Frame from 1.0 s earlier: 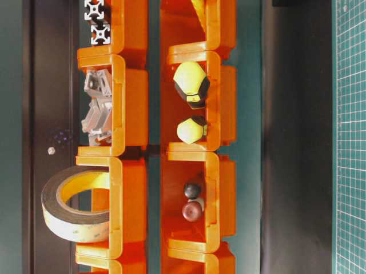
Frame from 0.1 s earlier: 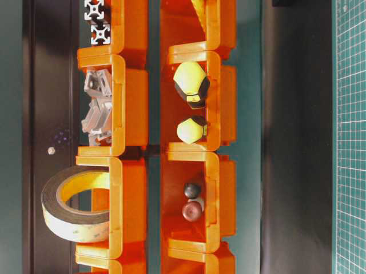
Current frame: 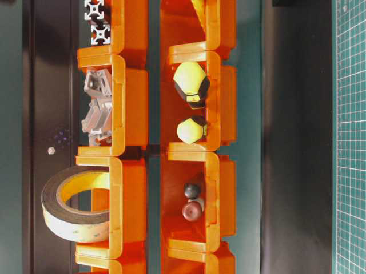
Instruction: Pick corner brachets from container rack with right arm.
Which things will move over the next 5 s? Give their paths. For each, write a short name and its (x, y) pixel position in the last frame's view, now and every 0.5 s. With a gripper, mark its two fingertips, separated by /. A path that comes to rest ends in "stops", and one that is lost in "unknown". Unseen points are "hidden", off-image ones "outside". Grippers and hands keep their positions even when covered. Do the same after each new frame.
silver corner bracket: (92, 118) (92, 118) (92, 118) (93, 118) (81, 119) (42, 119) (1, 93) (1, 81) hidden (140, 21) (316, 114)
black robot gripper: (14, 2)/(14, 0) (37, 68)/(39, 65) (66, 99)/(68, 95) (85, 117)/(87, 113) (77, 118)/(79, 114) (41, 120)/(41, 115) outside outside outside (129, 27)/(134, 14) (313, 115)/(325, 100)

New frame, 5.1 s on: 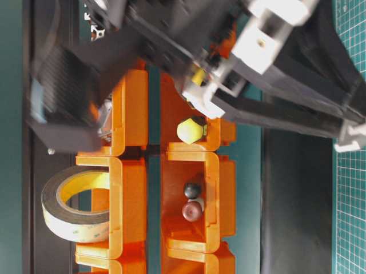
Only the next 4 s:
black robot gripper: (352, 134)/(365, 119) (341, 139)/(365, 119) (319, 140)/(359, 119) (233, 86)/(269, 77) (134, 11)/(157, 16) outside outside outside outside

